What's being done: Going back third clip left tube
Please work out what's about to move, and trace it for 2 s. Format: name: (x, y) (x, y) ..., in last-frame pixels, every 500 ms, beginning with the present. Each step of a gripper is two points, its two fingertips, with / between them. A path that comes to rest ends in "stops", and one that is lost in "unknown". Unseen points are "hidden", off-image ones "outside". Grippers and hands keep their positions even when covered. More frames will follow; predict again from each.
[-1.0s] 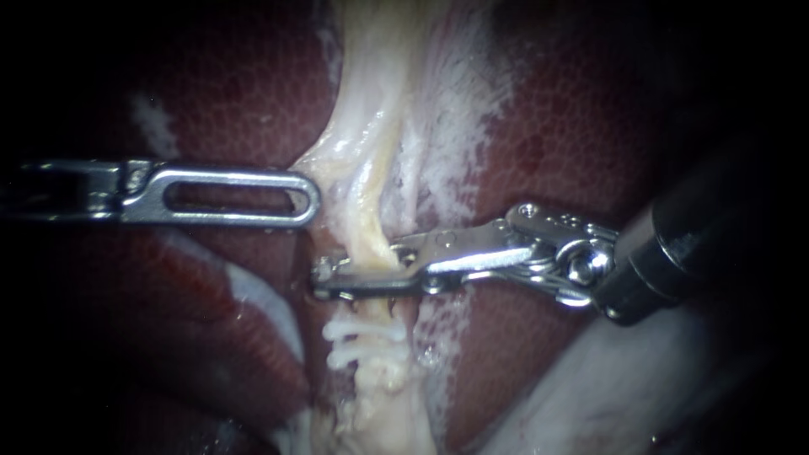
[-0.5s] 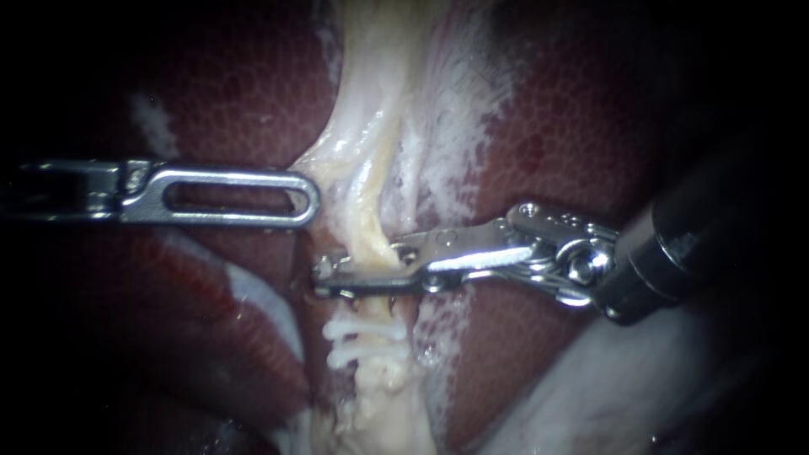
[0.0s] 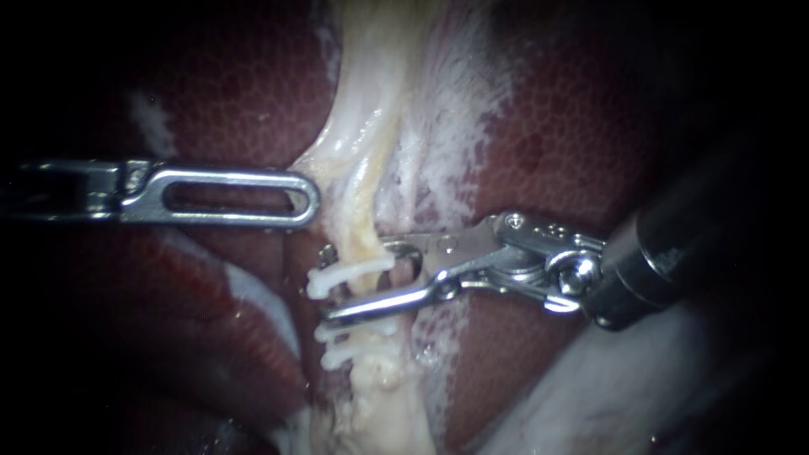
white surgical clip: (350, 274) (350, 274) (350, 278) (351, 278) (372, 275)
left gripper: (316, 201)/(306, 202) (315, 201)/(305, 202) (313, 201)/(303, 202) (315, 201)/(305, 202) (348, 206)/(338, 206)
right gripper: (324, 254)/(327, 317) (346, 240)/(353, 318) (469, 234)/(477, 312) (483, 220)/(492, 305) (485, 221)/(494, 306)

